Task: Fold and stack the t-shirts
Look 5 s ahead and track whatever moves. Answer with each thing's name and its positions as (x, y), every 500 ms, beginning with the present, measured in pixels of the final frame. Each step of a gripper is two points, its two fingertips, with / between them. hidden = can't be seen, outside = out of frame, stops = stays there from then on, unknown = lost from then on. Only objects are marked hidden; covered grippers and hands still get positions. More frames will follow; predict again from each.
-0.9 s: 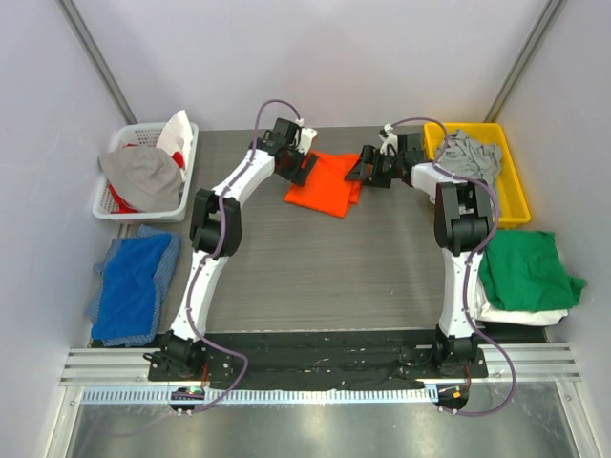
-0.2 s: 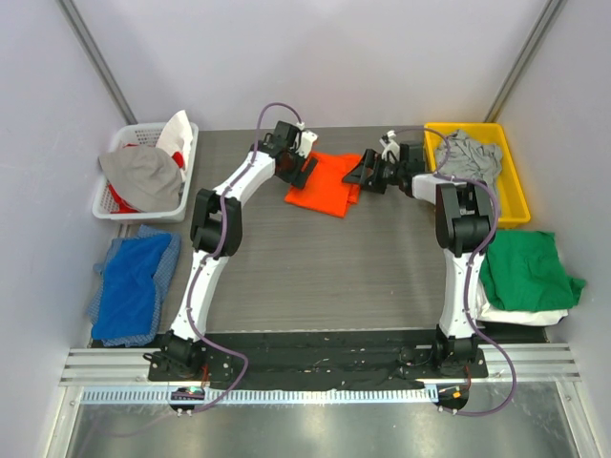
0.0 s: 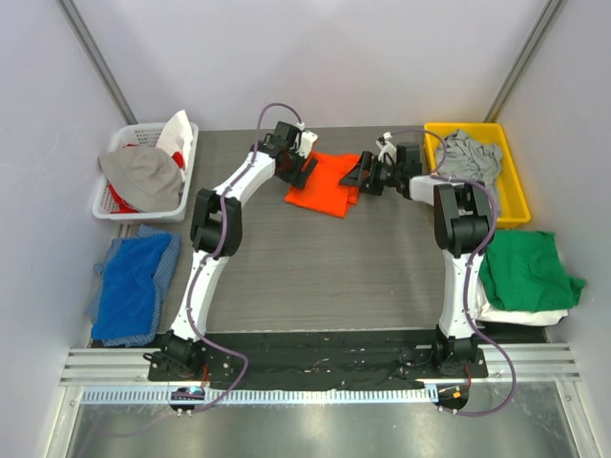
orange t-shirt: (326, 183) (324, 185) (328, 190) (356, 203) (398, 221) (420, 234) (458, 238) (488, 247) (516, 254) (542, 248) (538, 253)
robot's left gripper: (286, 176)/(305, 187) (286, 177)/(305, 188) (286, 179)/(304, 191) (280, 168)/(299, 181) (272, 161)/(292, 175) (271, 162)/(291, 176) (274, 164)/(293, 178) (274, 171)/(293, 185) (274, 171)/(293, 185) (274, 174)/(293, 189) (275, 177)/(293, 192)
robot's right gripper: (339, 184)/(352, 190) (334, 186)/(345, 190) (342, 195)/(342, 195) (372, 199)/(372, 199) (415, 213)/(416, 213) (422, 230)/(423, 230) (484, 227)/(485, 227) (518, 243)/(519, 243) (556, 256)/(557, 256) (579, 249)/(580, 249) (580, 245)/(581, 245)

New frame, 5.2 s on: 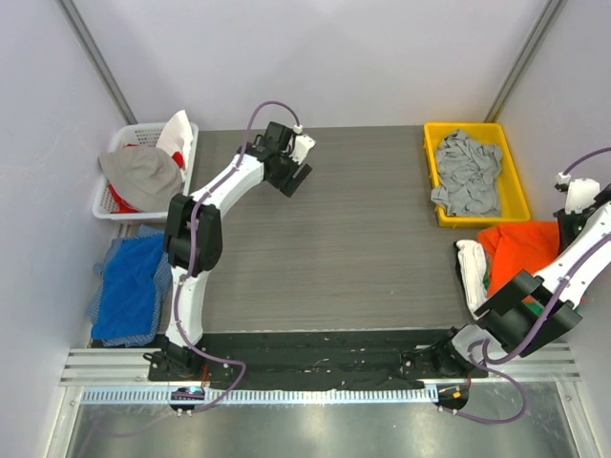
robot's left gripper: (275, 178)/(293, 192) (278, 179)/(296, 194) (282, 180)/(300, 196) (282, 183)/(299, 199) (277, 189)/(295, 205) (274, 189)/(292, 206) (273, 193)/(291, 210) (260, 177)/(288, 193) (236, 177)/(268, 182) (229, 179)/(262, 185) (226, 180)/(259, 186)
robot's right gripper: (563, 259)/(564, 259) (556, 273)/(557, 272) (571, 267)/(575, 267) (555, 266)/(585, 264) (557, 242)/(592, 238) (529, 258)/(559, 257) (531, 259)/(561, 257) (516, 221)/(557, 218) (459, 183)/(494, 182) (404, 178)/(434, 175) (402, 179)/(432, 175)

